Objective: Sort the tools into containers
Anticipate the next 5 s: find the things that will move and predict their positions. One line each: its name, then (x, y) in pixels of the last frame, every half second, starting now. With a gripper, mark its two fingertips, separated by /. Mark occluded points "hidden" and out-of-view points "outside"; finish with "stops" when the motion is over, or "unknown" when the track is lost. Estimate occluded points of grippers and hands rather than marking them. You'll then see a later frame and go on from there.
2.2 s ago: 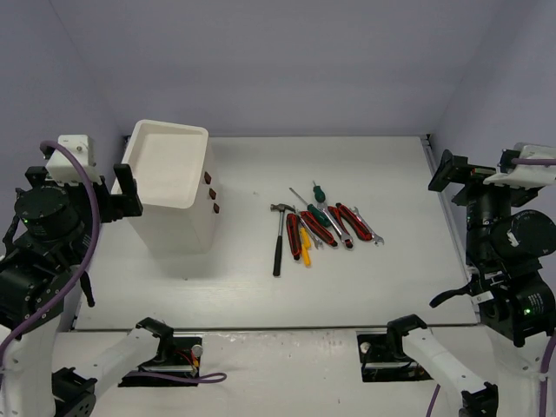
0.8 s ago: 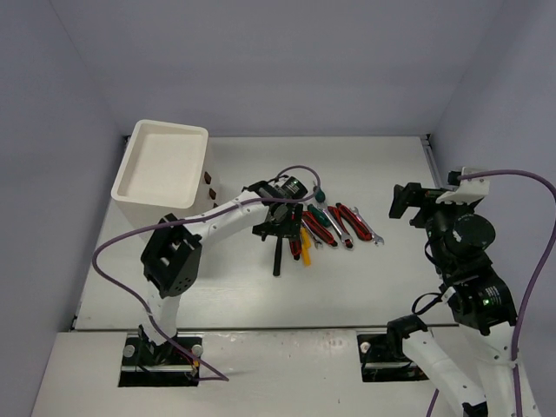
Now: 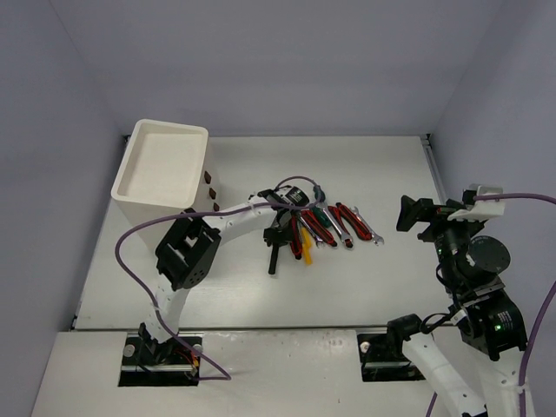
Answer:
claw hammer with black handle: (276, 238) (270, 210) (292, 225) (301, 236) (301, 236) (301, 238) (297, 241) (293, 240) (289, 241) (279, 234) (274, 223)
robot's left gripper: (275, 244)/(278, 244) (256, 165)/(256, 165) (255, 214)/(273, 215) (271, 218)/(288, 211) (275, 228)/(285, 221) (277, 224)/(284, 218) (280, 221)/(282, 219) (274, 220)/(278, 216) (276, 217)/(277, 217) (268, 199)/(269, 199) (265, 191)/(266, 191)
robot's right gripper: (403, 194)/(443, 198) (404, 194)/(444, 197) (394, 196)/(432, 196) (358, 208)/(391, 203) (359, 214)/(391, 207) (354, 219)/(385, 211) (352, 222)/(382, 214) stops

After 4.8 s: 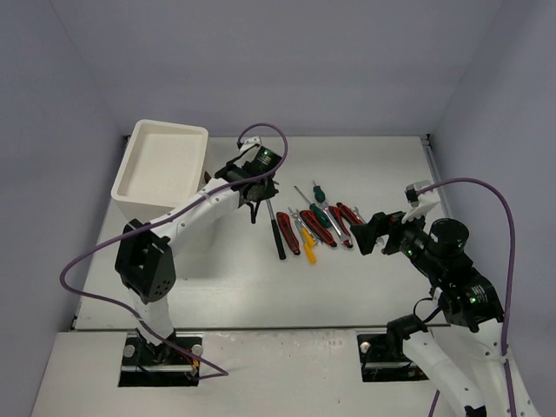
claw hammer with black handle: (274, 222) (275, 223) (268, 231) (268, 231) (267, 231) (263, 230) (254, 222) (235, 192) (199, 156) (167, 161) (162, 163)
robot's left gripper: (266, 193)/(267, 192) (270, 186)/(270, 186) (262, 201)/(274, 199) (258, 227)/(270, 222) (260, 228)/(267, 225) (263, 226)/(264, 226) (253, 211)/(253, 211) (256, 172)/(257, 172) (172, 144)/(173, 144) (158, 148)/(159, 148) (160, 155)/(161, 155)
robot's right gripper: (351, 225)/(381, 216) (348, 227)/(376, 217) (333, 228)/(359, 218) (336, 233)/(362, 224) stops

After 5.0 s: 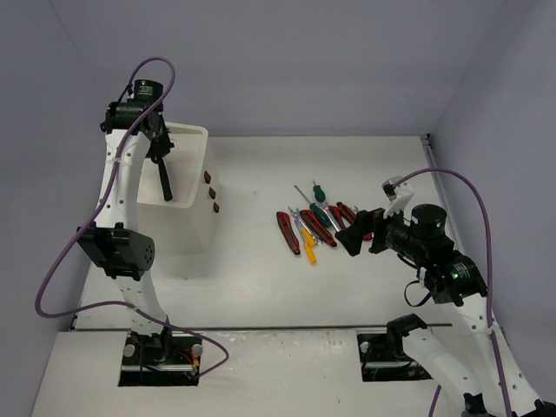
white drawer with brown handle: (188, 175) (188, 175) (188, 175) (188, 175) (188, 175) (188, 175) (188, 175) (189, 175) (191, 175) (224, 175) (227, 175)
robot's left gripper: (160, 155)/(161, 155) (162, 160)/(166, 158) (135, 143)/(157, 138) (103, 156)/(123, 152) (120, 151)/(139, 148) (129, 153)/(143, 153) (133, 157)/(138, 157) stops
robot's right gripper: (336, 233)/(362, 224) (335, 233)/(361, 224) (314, 207)/(336, 198) (235, 173)/(253, 167) (210, 170)/(221, 170) (205, 165)/(212, 167) (209, 180)/(216, 182) (204, 175)/(207, 176) (210, 177)/(210, 177) (253, 168)/(253, 168) (258, 172)/(265, 174)

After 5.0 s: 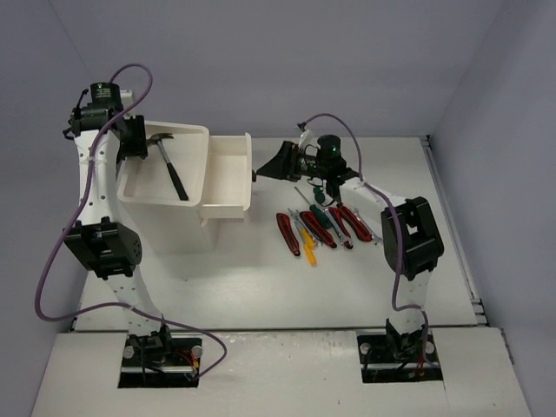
red and black utility knife: (288, 234) (288, 234) (288, 234) (288, 234) (289, 232) (290, 201) (266, 151) (227, 163) (237, 174) stops
robot's left gripper: (130, 156)/(143, 155) (116, 139)/(141, 134) (203, 183)/(228, 184) (171, 177)/(203, 179) (151, 189)/(184, 189) (160, 189)/(192, 190) (158, 181)/(191, 183) (160, 181)/(193, 182) (163, 179)/(196, 180) (168, 176)/(200, 178) (170, 176)/(202, 178)
robot's right gripper: (258, 172)/(268, 173) (296, 164)/(316, 162) (323, 210)/(344, 211) (288, 223)/(309, 219) (280, 233)/(295, 229) (288, 221)/(295, 219) (248, 115)/(256, 116) (221, 157)/(231, 158) (271, 143)/(291, 143) (310, 219)/(327, 214) (314, 234)/(327, 229)

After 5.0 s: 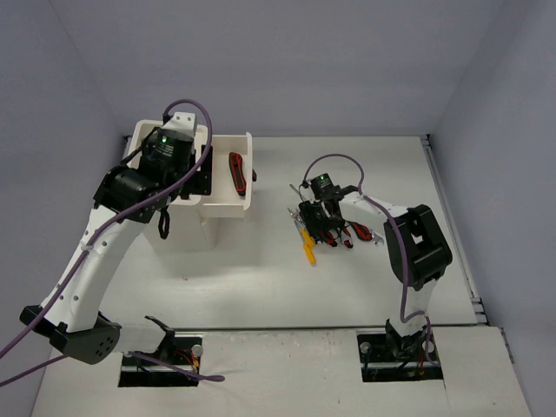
red and black utility knife: (318, 228) (318, 226) (314, 190) (269, 143) (221, 178) (222, 185) stops
red and black utility knife: (354, 222) (354, 222) (354, 222) (354, 222) hidden hidden (354, 222) (355, 222) (344, 222) (344, 214) (301, 196)
large silver wrench: (334, 222) (334, 224) (334, 224) (334, 224) (334, 224) (334, 224) (333, 224) (332, 225) (323, 227) stops
robot's left gripper: (169, 176)/(202, 178) (170, 176)/(202, 178) (171, 176)/(203, 179) (168, 175)/(201, 178) (156, 175)/(190, 176) (158, 175)/(192, 176) (171, 171)/(203, 174) (169, 172)/(201, 175) (169, 172)/(201, 175) (168, 172)/(200, 175) (163, 169)/(196, 172)
robot's right gripper: (314, 234)/(327, 229) (317, 231)/(324, 228) (313, 197)/(320, 196) (275, 150)/(282, 149) (216, 171)/(228, 171) (276, 154)/(295, 153) (356, 204)/(375, 206) (349, 221)/(365, 222) (341, 226)/(352, 226) (342, 224)/(350, 224) (296, 138)/(305, 138)

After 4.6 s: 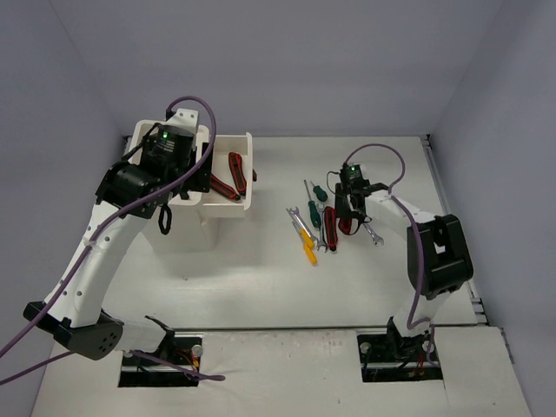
red and black utility knife: (344, 212) (285, 191) (226, 169) stops
red and black utility knife: (330, 228) (330, 228) (330, 228) (330, 228) (330, 228) (330, 212) (329, 189) (247, 137) (236, 160) (235, 168) (235, 169)
robot's left gripper: (167, 171)/(199, 175) (162, 168)/(195, 172) (151, 168)/(185, 171) (154, 168)/(188, 171) (165, 169)/(197, 173) (165, 169)/(198, 173) (165, 169)/(197, 173) (158, 166)/(191, 169) (127, 162)/(160, 159) (117, 148)/(148, 145) (128, 164)/(143, 163)
robot's right gripper: (341, 215)/(349, 215) (265, 129)/(274, 129) (217, 163)/(232, 163) (291, 154)/(314, 157) (323, 216)/(340, 218) (328, 223)/(340, 225) (333, 212)/(341, 213) (246, 117)/(254, 118) (216, 151)/(234, 151) (291, 136)/(301, 137) (273, 175)/(280, 174)

